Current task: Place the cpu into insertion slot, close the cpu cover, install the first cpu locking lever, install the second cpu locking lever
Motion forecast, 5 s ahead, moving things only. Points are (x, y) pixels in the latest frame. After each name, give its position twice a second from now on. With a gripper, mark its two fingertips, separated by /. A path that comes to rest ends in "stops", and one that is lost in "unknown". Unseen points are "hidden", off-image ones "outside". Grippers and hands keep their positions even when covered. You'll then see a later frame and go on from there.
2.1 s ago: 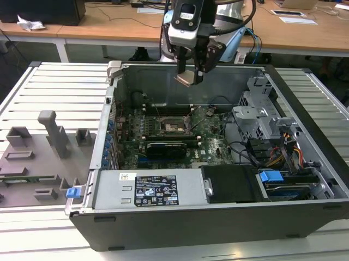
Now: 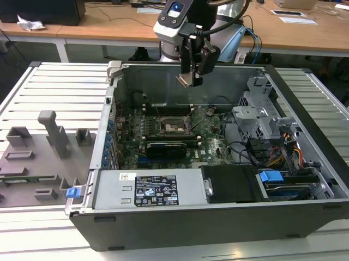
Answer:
silver CPU chip: (189, 79) (190, 80) (191, 80) (191, 81) (191, 82) (191, 84) (191, 86) (191, 88) (191, 89) (190, 91) (190, 93)
gripper: (196, 86)/(186, 75) (195, 87)/(187, 76) (195, 88)/(188, 77) (194, 89)/(190, 77) (194, 90)/(190, 78) (193, 92)/(190, 80) (193, 94)/(190, 82) (193, 96)/(189, 84) (192, 97)/(189, 85) (192, 98)/(189, 87) (192, 100)/(189, 89)

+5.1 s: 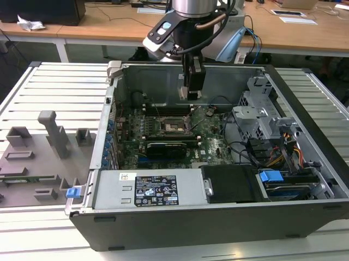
silver CPU chip: (190, 93) (190, 94) (189, 96) (189, 98) (189, 99) (188, 100) (187, 101) (187, 102) (186, 104) stops
gripper: (192, 101)/(189, 89) (192, 102)/(189, 90) (191, 103)/(188, 92) (191, 105)/(188, 93) (190, 106)/(188, 95) (190, 107)/(187, 96) (189, 108)/(187, 97) (189, 110)/(186, 98) (188, 111)/(185, 99) stops

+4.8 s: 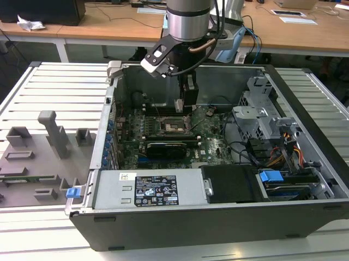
silver CPU chip: (185, 105) (185, 106) (184, 107) (183, 108) (183, 109) (182, 110) (181, 112) (181, 113) (179, 115) (178, 116) (177, 118)
gripper: (187, 113)/(184, 101) (186, 113)/(184, 102) (185, 114)/(183, 102) (184, 114)/(182, 102) (184, 115)/(181, 103) (183, 117)/(181, 106) (182, 119)/(180, 108) (181, 120)/(180, 109) (180, 122)/(178, 110) (179, 124)/(177, 112) (177, 125)/(176, 114)

